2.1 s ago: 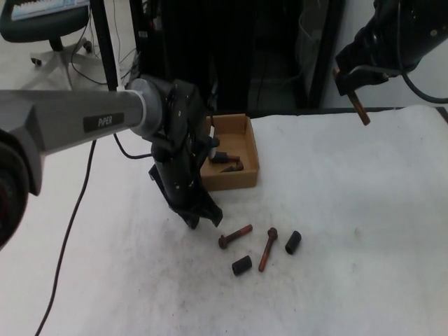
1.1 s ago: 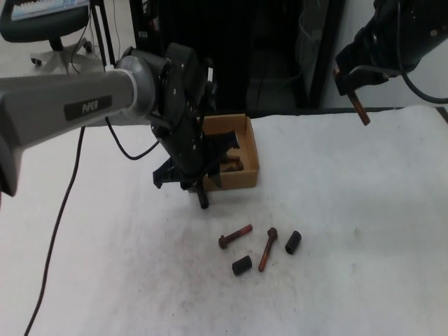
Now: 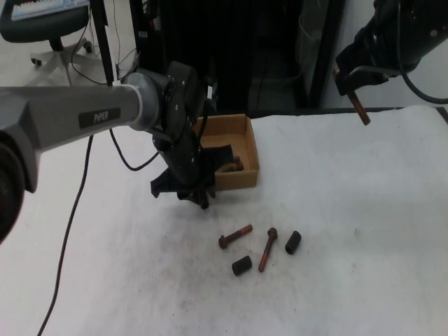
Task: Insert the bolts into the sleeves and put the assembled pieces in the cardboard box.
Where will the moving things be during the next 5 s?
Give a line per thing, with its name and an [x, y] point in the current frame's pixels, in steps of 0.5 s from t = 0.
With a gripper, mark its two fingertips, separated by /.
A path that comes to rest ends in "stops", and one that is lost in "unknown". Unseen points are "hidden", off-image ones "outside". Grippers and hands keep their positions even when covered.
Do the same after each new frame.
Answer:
black sleeve: [203, 200] [204, 200] [190, 207] [177, 214] [164, 222] hidden hidden hidden hidden hidden hidden
left gripper: [197, 203]/[214, 197] [198, 204]/[212, 198] [186, 212]/[198, 206] [173, 221]/[183, 213] [160, 229]/[169, 220] [167, 282]/[175, 270] [170, 286]/[181, 266] [172, 289]/[186, 263] [171, 290]/[185, 266] [170, 289]/[182, 270] [176, 283]/[185, 269]

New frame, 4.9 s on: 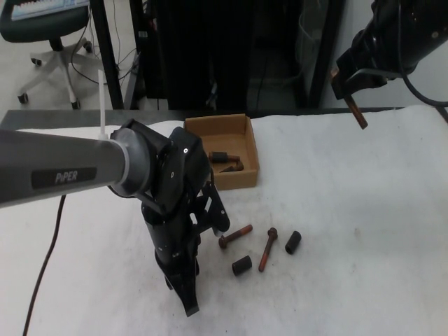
rusty bolt: [349, 99] [345, 61] [342, 31] hidden [258, 50] [237, 74] [242, 70] [248, 69] [246, 75] [241, 82] [230, 95]
black sleeve: hidden hidden hidden [237, 130] [231, 156] [237, 145] [237, 138] [234, 146] [233, 148] [232, 156] [229, 152]
left gripper: [171, 288]/[181, 274] [195, 262]/[202, 249] [223, 209]/[224, 199] [245, 136]/[235, 126] [238, 162]/[227, 152] [245, 152]/[234, 140] [245, 146]/[235, 133] [242, 154]/[231, 141] [242, 156]/[230, 143] [241, 163]/[230, 151] [238, 158]/[226, 146]
right gripper: [337, 94]/[344, 83] [335, 51]/[343, 42] [334, 18]/[342, 9] outside [259, 31]/[265, 23] [233, 61]/[242, 51] [239, 57]/[247, 47] [245, 55]/[254, 45] [243, 61]/[251, 51] [238, 68]/[247, 58] [227, 84]/[235, 74]

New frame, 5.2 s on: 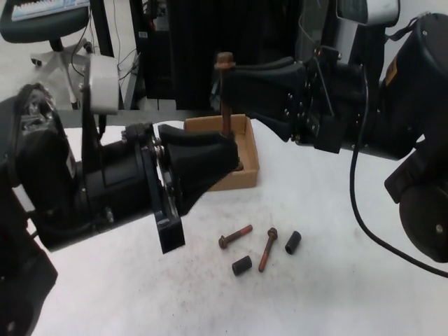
rusty bolt: [226, 101] [219, 96] [211, 91] [202, 120] [204, 127] [206, 132] [215, 114] [218, 125] [214, 136] [213, 144] [213, 153]
black sleeve: [227, 150] [218, 139] [209, 127] [203, 110] [206, 116] [209, 121] [216, 104] [220, 118] [218, 130] hidden hidden
left gripper: [237, 156]/[225, 144] [227, 144]/[216, 133] [218, 133]/[207, 121] [213, 115]/[200, 103] [215, 122]/[202, 110] [218, 125]/[206, 115] [222, 107]/[212, 101] [224, 121]/[215, 117] [223, 134]/[213, 129] [226, 146]/[217, 142] [233, 163]/[225, 159]
right gripper: [222, 90]/[230, 80] [223, 100]/[225, 87] [224, 110]/[220, 94] [225, 120]/[217, 104] [232, 114]/[225, 99] [253, 103]/[253, 92] [270, 93]/[272, 84] [278, 90]/[281, 81] [278, 90]/[281, 81] [284, 87]/[288, 78] [294, 80]/[298, 72]

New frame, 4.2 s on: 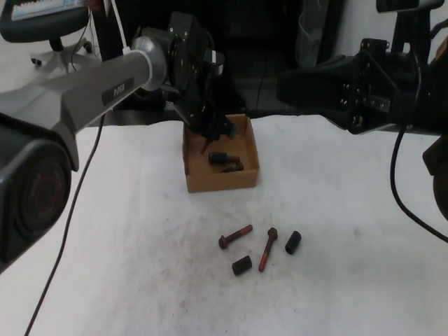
rusty bolt: [212, 138] [213, 147] [213, 157] [214, 167] [214, 167] [214, 167] [214, 167] hidden hidden hidden hidden
black sleeve: [216, 132] hidden hidden hidden hidden [218, 165] [218, 165] hidden hidden hidden hidden
left gripper: [222, 136]/[211, 131] [229, 153]/[220, 149] [236, 169]/[229, 166] [243, 186]/[237, 184] [260, 225]/[253, 228] [273, 240]/[267, 242] [272, 245]/[263, 246] [275, 252]/[254, 240] [278, 258]/[243, 231] [278, 260]/[243, 231] [274, 255]/[258, 242]
right gripper: [278, 90]/[281, 81] [288, 84]/[292, 76] [298, 78]/[302, 70] [309, 71]/[312, 64] [369, 102]/[373, 94] [414, 179]/[418, 172] [420, 204]/[423, 194] [423, 210]/[423, 189] [425, 212]/[422, 178] [426, 213]/[422, 172] [427, 214]/[422, 173]

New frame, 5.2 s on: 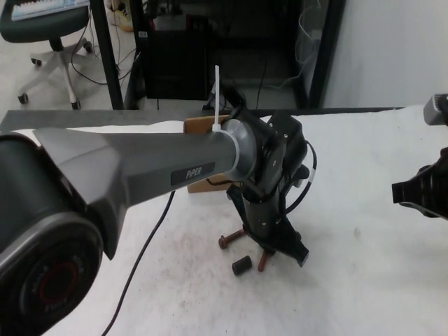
rusty bolt: [268, 249] [245, 215] [221, 180] [185, 218] [162, 259] [162, 271] [163, 274] [163, 274] [163, 274] [163, 273] [166, 254]
left gripper: [272, 253]/[265, 247] [249, 219]/[241, 212] [226, 184]/[218, 177] [190, 222]/[182, 215] [166, 262]/[158, 256] [166, 274]/[158, 267] [168, 275]/[158, 266] [169, 275]/[159, 265] [167, 277]/[160, 269] [167, 276]/[159, 268] [170, 256]/[163, 249]
right gripper: [427, 214]/[422, 173] [419, 215]/[415, 174] [412, 217]/[409, 175] [353, 185]/[354, 164] [310, 161]/[314, 154] [310, 163]/[314, 156] [311, 166]/[314, 159] stops

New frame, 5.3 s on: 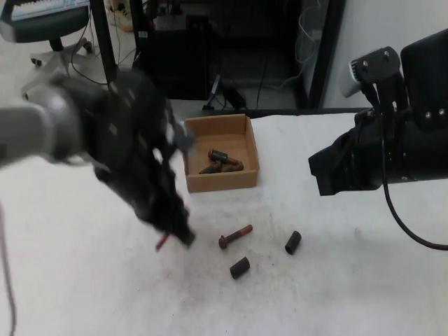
rusty bolt: [171, 228] [152, 167] [139, 162] [136, 163] [134, 177] [133, 185] [132, 186] [132, 188] [133, 140] [143, 34] [169, 105]
black sleeve: [240, 268] [240, 268] [240, 268] [240, 268] [239, 268] [238, 267] [239, 268] [239, 268] [196, 177] [186, 154] [199, 127]
left gripper: [176, 227]/[168, 220] [162, 162]/[151, 157] [150, 157]/[138, 152] [148, 156]/[136, 151] [147, 171]/[134, 165] [145, 180]/[133, 174] [145, 182]/[132, 176] [144, 183]/[132, 177] [144, 133]/[132, 127] [153, 18]/[139, 11] [178, 99]/[165, 89]
right gripper: [311, 168]/[314, 161] [285, 166]/[288, 158] [261, 208]/[255, 188] [245, 261]/[235, 231] [240, 273]/[237, 248] [239, 276]/[236, 256] [239, 278]/[236, 259] [238, 281]/[236, 262] [191, 183]/[195, 172] [179, 161]/[185, 149] [192, 138]/[198, 123]

